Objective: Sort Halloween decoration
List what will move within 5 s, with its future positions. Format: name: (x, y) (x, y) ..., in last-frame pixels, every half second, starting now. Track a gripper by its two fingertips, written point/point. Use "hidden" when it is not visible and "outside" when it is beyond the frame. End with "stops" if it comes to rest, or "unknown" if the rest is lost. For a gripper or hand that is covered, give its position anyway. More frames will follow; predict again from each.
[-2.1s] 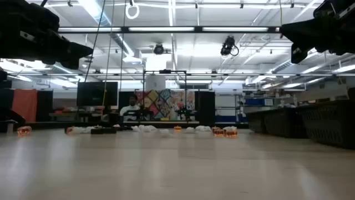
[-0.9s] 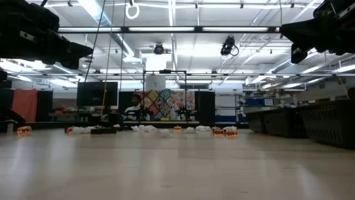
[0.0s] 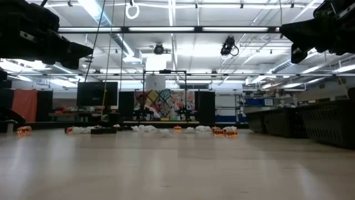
robot's left gripper: (89, 52)/(89, 52) (89, 51)/(89, 51) (90, 37)/(90, 37) (90, 35)/(90, 35) (96, 42)/(96, 42) (98, 48)/(98, 48) (98, 58)/(98, 58) (98, 53)/(98, 53) (97, 35)/(97, 35) (101, 37)/(101, 37) (112, 53)/(112, 53)
robot's right gripper: (281, 30)/(280, 31) (281, 30)/(280, 31) (281, 30)/(280, 31) (281, 30)/(280, 31) (278, 22)/(277, 24) (286, 5)/(286, 6) (282, 15)/(282, 16) (271, 36)/(271, 36) (260, 39)/(260, 40) (239, 30)/(239, 31) (207, 41)/(208, 42)

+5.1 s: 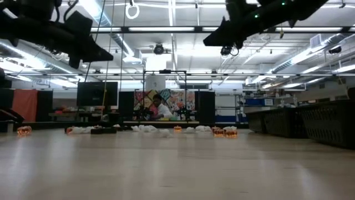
robot's left gripper: (113, 58)/(113, 58) (118, 58)/(121, 56) (131, 68)/(134, 67) (135, 68)/(137, 66) (137, 75)/(140, 74) stops
robot's right gripper: (202, 42)/(204, 44) (196, 63)/(198, 65) (197, 94)/(198, 95) (228, 117)/(225, 117) (231, 128)/(228, 126) (235, 137)/(231, 134) (233, 138)/(231, 137) (232, 134)/(231, 133) (235, 133)/(234, 132) (246, 98)/(244, 97) (266, 117)/(266, 116)

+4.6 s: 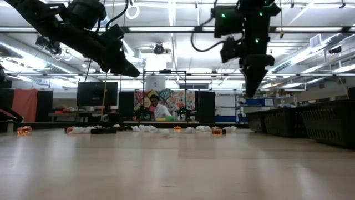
orange translucent pumpkin: (217, 132) (217, 132) (217, 132) (217, 132) (217, 132) (217, 132) (217, 130) (214, 124) hidden hidden hidden
robot's right gripper: (251, 97)/(251, 97) (266, 118)/(267, 117) (229, 92)/(230, 93) (214, 117)/(209, 115) (219, 131)/(213, 129) (221, 136)/(216, 135) (219, 136)/(216, 136) (213, 117)/(210, 117) (243, 94)/(241, 94) (265, 116)/(265, 114) (254, 106)/(255, 105)

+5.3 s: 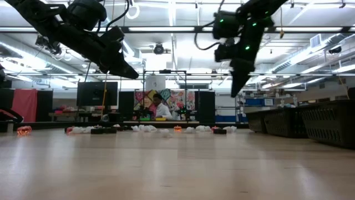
orange translucent pumpkin: (216, 129) (216, 129) (216, 129) (219, 129) (233, 129) (245, 130) (247, 130) (247, 130) (248, 130) (250, 130) (253, 131)
robot's right gripper: (231, 98)/(231, 97) (211, 120)/(211, 118) (215, 131)/(215, 130) (215, 130)/(215, 130) (216, 105)/(216, 105) (227, 89)/(227, 90) (240, 118)/(238, 117) (248, 128)/(244, 126) (251, 135)/(246, 133) (249, 133)/(246, 132) (240, 124)/(238, 123)

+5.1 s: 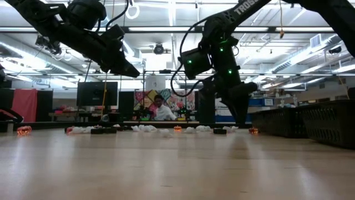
robot's left gripper: (137, 75)/(140, 74) (137, 75)/(140, 74) (137, 75)/(140, 74) (137, 75)/(139, 74) (137, 75)/(139, 75) (137, 75)/(139, 75) (137, 76)/(139, 75) (136, 78)/(138, 78) (136, 78)/(138, 77) (136, 78)/(138, 77) (133, 83)/(135, 82)
robot's right gripper: (243, 124)/(239, 122) (249, 126)/(244, 124) (257, 133)/(252, 131) (255, 132)/(253, 132) (249, 131)/(246, 131) (253, 129)/(249, 129) (247, 102)/(245, 103) (273, 110)/(272, 110) (263, 102)/(263, 103) (217, 106)/(217, 106) (178, 114)/(181, 114)

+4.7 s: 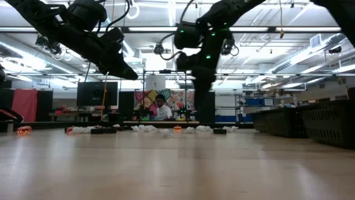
robot's left gripper: (136, 78)/(138, 77) (132, 86)/(133, 83) (130, 87)/(132, 84) stops
robot's right gripper: (192, 107)/(193, 107) (178, 117)/(180, 117) (185, 133)/(186, 131) (198, 133)/(197, 131) (189, 129)/(188, 128) (193, 137)/(192, 136) (191, 131)/(190, 131) (192, 132)/(192, 131) (190, 131)/(190, 131) (190, 130)/(190, 130) (189, 124)/(189, 122)

